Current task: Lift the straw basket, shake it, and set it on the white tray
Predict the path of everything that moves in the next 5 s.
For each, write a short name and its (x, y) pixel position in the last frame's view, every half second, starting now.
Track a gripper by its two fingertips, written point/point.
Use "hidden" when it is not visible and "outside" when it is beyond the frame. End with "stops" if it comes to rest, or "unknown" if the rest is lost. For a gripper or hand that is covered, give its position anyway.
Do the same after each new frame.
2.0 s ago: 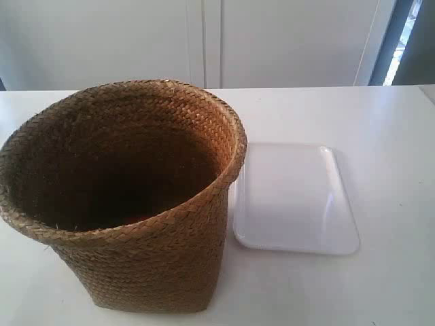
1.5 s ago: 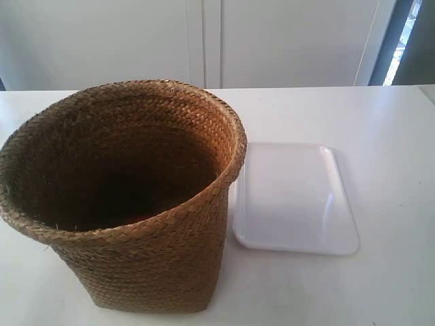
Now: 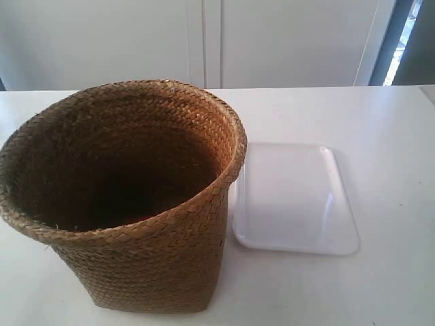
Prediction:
robot's right gripper: outside outside outside outside (336, 27)/(342, 28) (336, 26)/(342, 28) (336, 27)/(342, 28) (336, 27)/(342, 28) (320, 22)/(326, 24) (265, 51)/(304, 56) (253, 62)/(301, 65)

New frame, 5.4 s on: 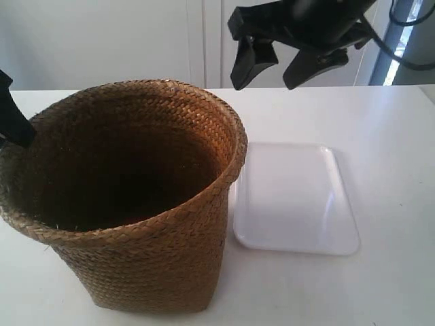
woven straw basket: (128, 192) (128, 192) (128, 192) (129, 191) (134, 168) (134, 107) (140, 93) (142, 105) (138, 115) (132, 112) (130, 116)
large red cylinder: hidden hidden hidden hidden hidden (179, 162) (187, 161) (190, 170) (183, 181) (181, 158) (177, 170)
large red cylinder: hidden hidden hidden hidden hidden (137, 170) (143, 163) (147, 173) (141, 184) (141, 163) (138, 175)
medium red cylinder: (138, 228) (138, 228) (138, 228) hidden hidden (155, 144) (167, 120) (177, 130) (173, 142) (181, 116) (184, 129)
small red cylinder: hidden hidden hidden hidden hidden (144, 148) (151, 139) (155, 148) (149, 159) (139, 138) (131, 150)
slim red cylinder: hidden hidden hidden hidden hidden (181, 147) (189, 141) (193, 149) (186, 161) (187, 136) (186, 149)
robot's right gripper: (232, 86)/(281, 86) (212, 126)/(260, 122) (212, 134)/(258, 130) (214, 146)/(255, 140) (227, 144)/(243, 142) (224, 69)/(233, 68) (230, 80)/(238, 77) (235, 78)/(243, 75) (229, 108)/(237, 105) (226, 98)/(234, 95) (225, 125)/(233, 122)

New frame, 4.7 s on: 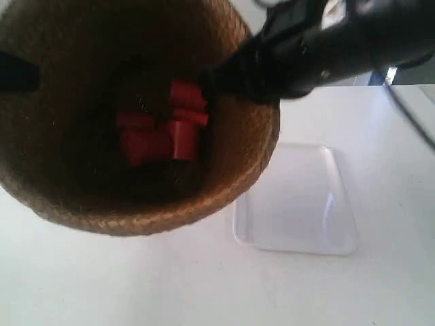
woven straw basket: (129, 107) (131, 121) (134, 114) (138, 103) (138, 110) (147, 72) (141, 118) (143, 138) (144, 150) (141, 141) (139, 140)
large red cylinder: (182, 140) (174, 190) (184, 185) (195, 170) (193, 182) (212, 136) (174, 202) (174, 223) (179, 229) (184, 215) (176, 219)
large red cylinder: (143, 146) (135, 194) (140, 184) (148, 164) (150, 174) (169, 123) (138, 193) (137, 213) (144, 217) (150, 202) (138, 214)
medium red cylinder: (188, 95) (181, 152) (191, 150) (202, 136) (198, 136) (204, 71) (169, 158) (172, 184) (179, 189) (182, 170) (170, 187)
small red cylinder: (135, 121) (128, 170) (149, 179) (179, 176) (191, 158) (211, 101) (172, 179) (173, 202) (178, 206) (176, 185) (151, 188)
slim red cylinder: (190, 117) (182, 171) (181, 166) (175, 151) (164, 158) (192, 98) (205, 183) (206, 207) (209, 207) (212, 188) (205, 210)
robot's right gripper: (222, 101)/(230, 99) (224, 121)/(232, 118) (236, 23)/(245, 21) (239, 102)/(247, 99) (239, 114)/(247, 112) (254, 116)/(262, 114) (250, 115)/(258, 112) (252, 146)/(260, 144) (249, 104)/(258, 102) (248, 127)/(256, 124) (248, 131)/(256, 128)

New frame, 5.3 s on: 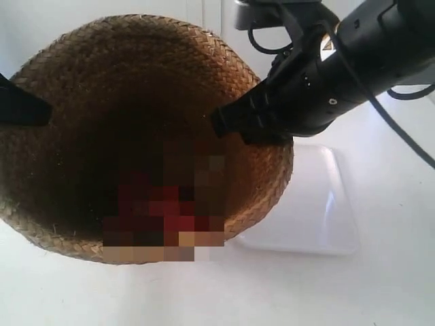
woven straw basket: (137, 139) (137, 133) (137, 127) (137, 127) (148, 61) (141, 132) (141, 130) (144, 82) (141, 94) (155, 86) (262, 77)
large red cylinder: (171, 221) (170, 219) (169, 217) (169, 219) (181, 147) (186, 221) (186, 220) (194, 170) (217, 132) (186, 179) hidden
large red cylinder: (130, 221) (125, 213) (119, 206) (117, 204) (128, 135) (143, 219) (143, 218) (150, 169) (175, 133) (149, 176) hidden
medium red cylinder: (163, 197) (161, 198) (159, 199) (158, 200) (174, 132) (171, 188) (171, 187) (178, 136) (194, 90) (185, 149) (258, 137)
small red cylinder: (136, 190) (134, 186) (131, 183) (130, 183) (147, 111) (126, 198) (127, 197) (134, 147) (155, 107) (143, 152) (221, 143)
slim red cylinder: (200, 224) (203, 216) (206, 209) (207, 208) (222, 143) (212, 206) (213, 205) (222, 155) (242, 120) (214, 181) (284, 153)
robot's right gripper: (245, 136)/(253, 134) (249, 121)/(258, 119) (248, 123)/(257, 121) (249, 124)/(257, 122) (261, 52)/(271, 51) (248, 132)/(257, 130) (253, 142)/(261, 139) (247, 121)/(255, 119) (258, 65)/(267, 62) (275, 84)/(284, 81) (366, 62)/(374, 60)

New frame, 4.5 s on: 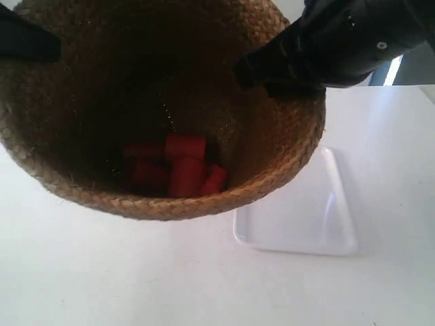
woven straw basket: (155, 86) (262, 77) (297, 103) (311, 116) (318, 120) (319, 122) (309, 122) (308, 121) (307, 121) (302, 122) (301, 122)
medium red cylinder: (185, 149) (258, 137) (290, 159) (301, 169) (305, 170) (304, 171) hidden hidden hidden hidden hidden
small red cylinder: (143, 152) (221, 143) hidden hidden hidden hidden hidden hidden hidden hidden hidden
slim red cylinder: (214, 181) (284, 153) hidden hidden (336, 183) (336, 183) hidden hidden hidden hidden hidden
robot's left gripper: outside outside (128, 35)/(138, 26) (140, 55)/(150, 46) (146, 66)/(169, 42) (148, 70)/(175, 43) (145, 77)/(180, 50) (146, 56)/(185, 25) (135, 66)/(189, 36) outside outside
robot's right gripper: (275, 84)/(284, 81) (366, 62)/(374, 60) (388, 76)/(395, 73) (376, 89)/(382, 85) (373, 94)/(390, 84) (357, 101)/(390, 82) (357, 71)/(399, 52) (384, 23)/(433, 4) (389, 21)/outside (392, 30)/outside outside

